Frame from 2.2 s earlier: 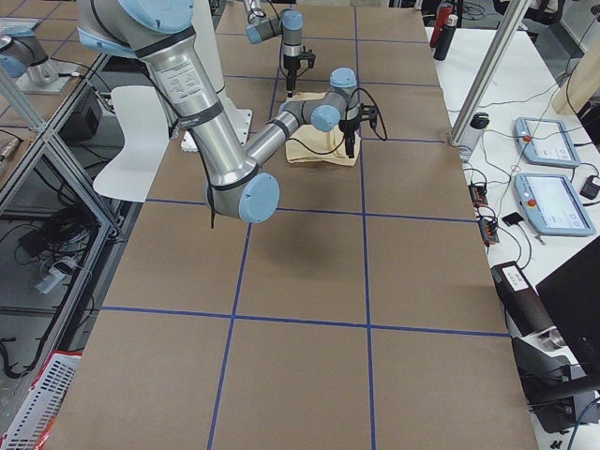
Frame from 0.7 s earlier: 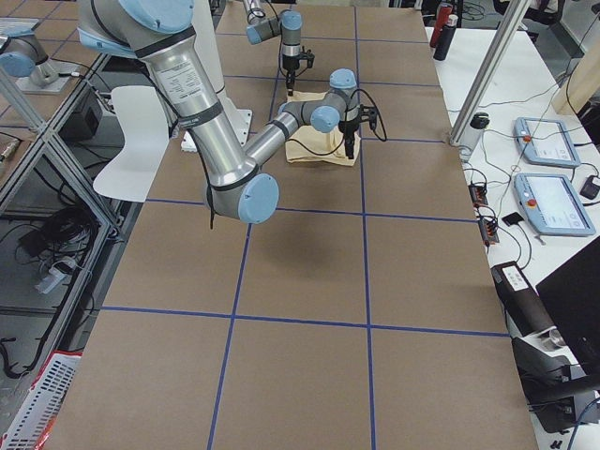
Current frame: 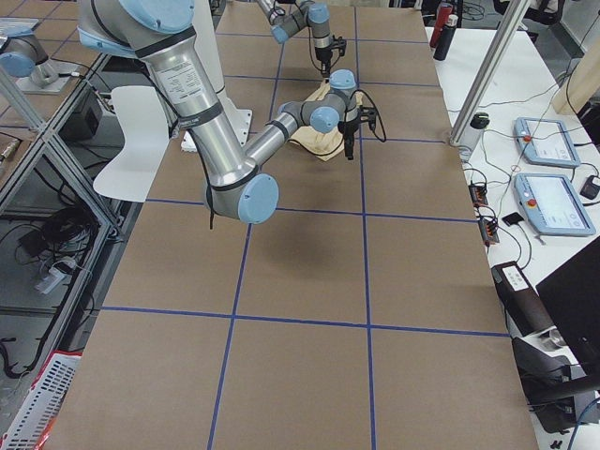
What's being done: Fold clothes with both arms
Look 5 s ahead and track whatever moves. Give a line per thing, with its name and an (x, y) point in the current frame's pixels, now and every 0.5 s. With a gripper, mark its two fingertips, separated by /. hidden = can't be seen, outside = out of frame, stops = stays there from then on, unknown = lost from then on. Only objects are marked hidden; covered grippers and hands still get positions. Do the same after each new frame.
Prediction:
pale yellow shirt: (327, 123) (342, 114) (359, 109) (366, 107) (366, 107) (366, 107) (366, 107) (366, 107) (366, 107) (364, 109) (358, 114)
robot's left gripper: (329, 84)/(329, 84) (369, 86)/(369, 86) (396, 83)/(396, 83) (407, 64)/(403, 73) (397, 58)/(391, 69) (390, 61)/(384, 72) stops
robot's right gripper: (351, 142)/(351, 159) (351, 142)/(350, 159) (351, 142)/(350, 159) (351, 139)/(350, 156) (351, 124)/(347, 140) (348, 120)/(342, 132) (347, 123)/(344, 130) (348, 123)/(345, 129) (347, 124)/(345, 130) (346, 125)/(344, 129) (343, 129)/(343, 129)

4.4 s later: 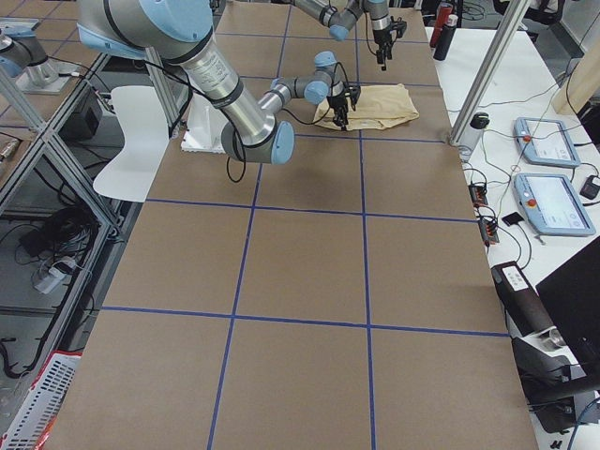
pale yellow shirt: (366, 107) (360, 113) (353, 118) (342, 127) (336, 132) stops
robot's right gripper: (346, 125)/(344, 130) (344, 128)/(344, 128) (336, 135)/(335, 135) (317, 145)/(317, 145) (308, 151)/(308, 152) (309, 146)/(306, 157) (317, 131)/(312, 143) (310, 137)/(309, 141) (306, 136)/(306, 140) (305, 139)/(305, 141) (304, 148)/(304, 148)

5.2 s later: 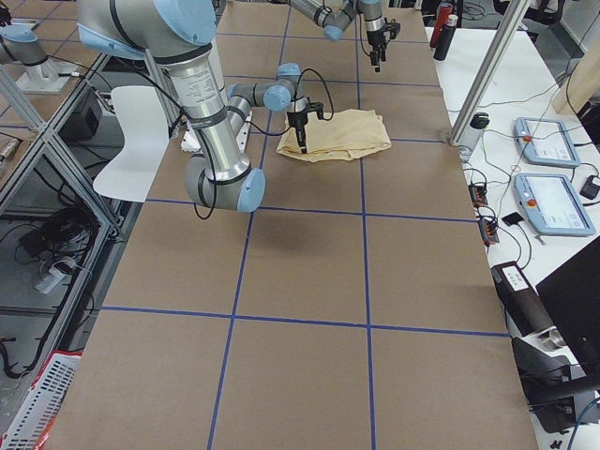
robot's left gripper: (382, 64)/(377, 73) (382, 64)/(377, 73) (382, 63)/(377, 73) (380, 62)/(375, 72) (378, 63)/(372, 72) (377, 64)/(371, 73) (377, 64)/(371, 73) (373, 66)/(368, 75) (338, 80)/(336, 87) (305, 97)/(305, 103) (291, 108)/(292, 113)
robot's right gripper: (304, 153)/(304, 153) (307, 147)/(307, 153) (323, 131)/(323, 144) (342, 135)/(343, 147) (346, 141)/(350, 150) (350, 147)/(356, 156) (356, 162)/(364, 170) (354, 156)/(360, 167) (336, 140)/(338, 155) (322, 139)/(322, 156) (320, 139)/(320, 156)

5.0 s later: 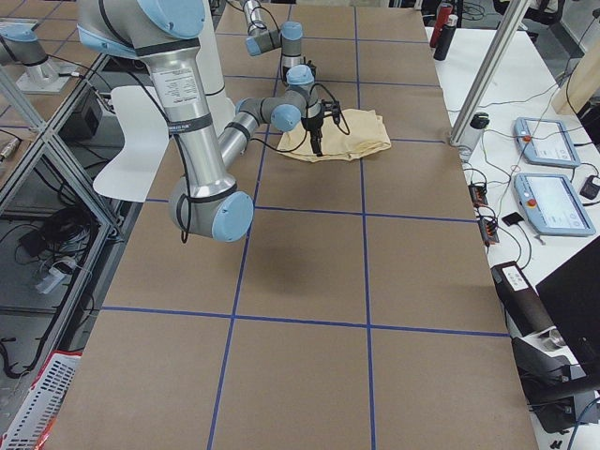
robot's right gripper: (320, 139)/(320, 156) (319, 138)/(320, 156) (319, 138)/(319, 156) (319, 138)/(319, 156) (319, 139)/(319, 156) (317, 139)/(318, 156) (309, 138)/(308, 155) (305, 139)/(300, 154) (306, 148)/(302, 159) (306, 151)/(303, 159) (304, 155)/(304, 156)

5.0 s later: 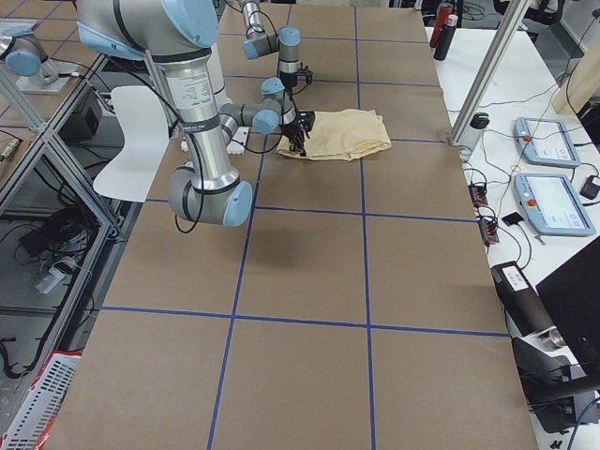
pale yellow shirt: (334, 135) (333, 132) (322, 132) (311, 132) (303, 131) (310, 133) (317, 135) (322, 138) stops
robot's left gripper: (287, 115)/(287, 115) (286, 113)/(286, 113) (277, 103)/(277, 103) (262, 88)/(261, 88) (269, 91)/(269, 91) (290, 93)/(290, 93) (312, 92)/(312, 93) (329, 99)/(329, 99) (338, 107)/(338, 107) (344, 100)/(344, 107) (348, 82)/(344, 92)
robot's right gripper: (304, 155)/(304, 155) (303, 148)/(303, 148) (284, 141)/(284, 141) (270, 133)/(270, 133) (279, 136)/(279, 136) (299, 137)/(299, 138) (316, 136)/(316, 136) (327, 143)/(327, 143) (332, 149)/(332, 149) (338, 140)/(337, 149) (329, 120)/(326, 134)

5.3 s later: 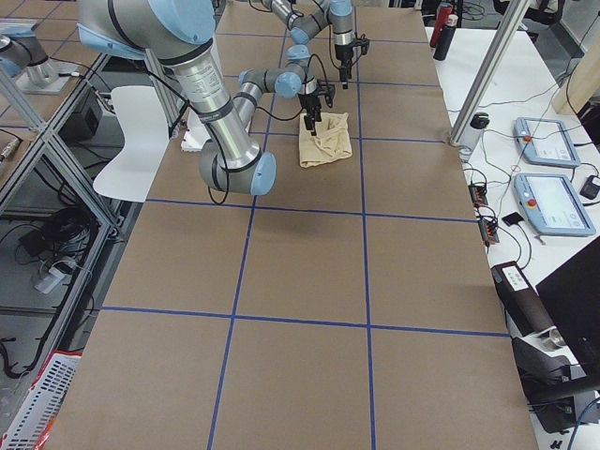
robot's left gripper: (348, 81)/(345, 90) (348, 81)/(345, 90) (348, 81)/(345, 90) (348, 81)/(345, 90) (348, 81)/(345, 90) (344, 72)/(340, 81) (344, 48)/(338, 59) (350, 17)/(342, 28) outside/(341, 3) outside outside
robot's right gripper: (319, 123)/(314, 136) (321, 129)/(317, 139) (335, 139)/(333, 143) (359, 146)/(359, 150) (366, 138)/(368, 152) (365, 148)/(367, 164) (356, 164)/(361, 181) (339, 209)/(349, 231) (305, 267)/(312, 296) (286, 284)/(288, 317) (291, 281)/(292, 313)

